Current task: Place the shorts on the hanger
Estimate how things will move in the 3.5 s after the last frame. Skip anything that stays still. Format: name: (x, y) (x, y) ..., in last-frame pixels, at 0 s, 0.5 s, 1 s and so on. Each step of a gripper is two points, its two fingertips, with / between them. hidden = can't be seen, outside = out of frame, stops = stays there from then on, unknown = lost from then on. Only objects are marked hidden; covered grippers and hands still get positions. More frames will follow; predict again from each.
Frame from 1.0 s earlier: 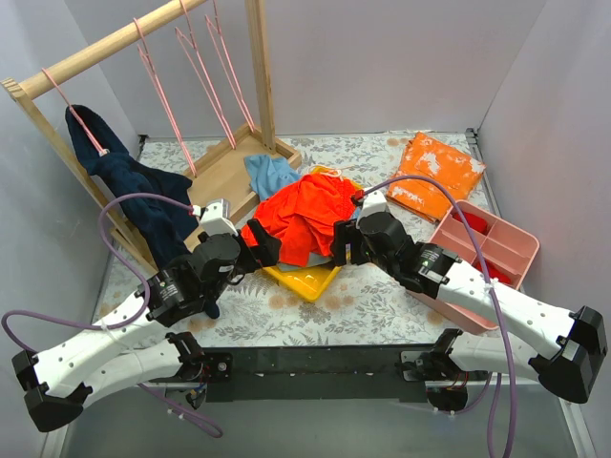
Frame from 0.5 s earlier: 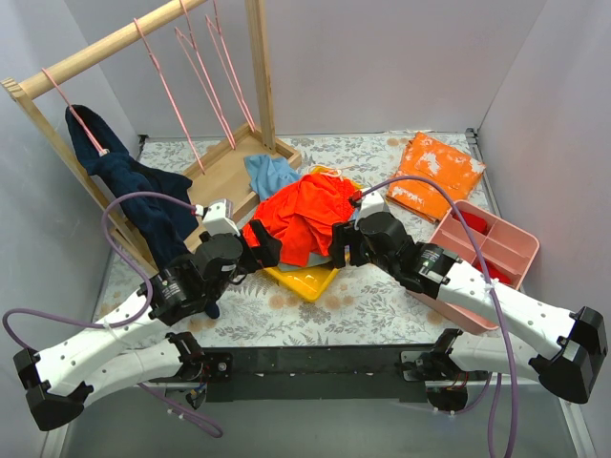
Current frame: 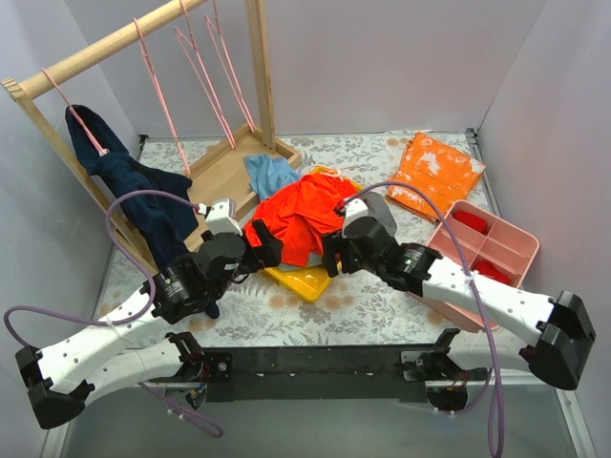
red-orange shorts: (304, 216) (305, 215) (307, 212) (311, 205) (312, 204) (313, 204) (313, 201) (314, 199)
yellow plastic basket: (311, 236) (311, 236) (313, 232) (321, 223) (323, 220) stops
grey garment: (377, 216) (377, 216) (379, 211) (382, 200) (383, 195) (381, 194) hidden hidden
robot's right gripper: (322, 261)/(347, 250) (294, 297)/(313, 279) (291, 288)/(309, 269) (309, 277)/(326, 259) (330, 240)/(356, 232) (346, 239)/(370, 242) (349, 219)/(373, 222) (349, 220)/(373, 221)

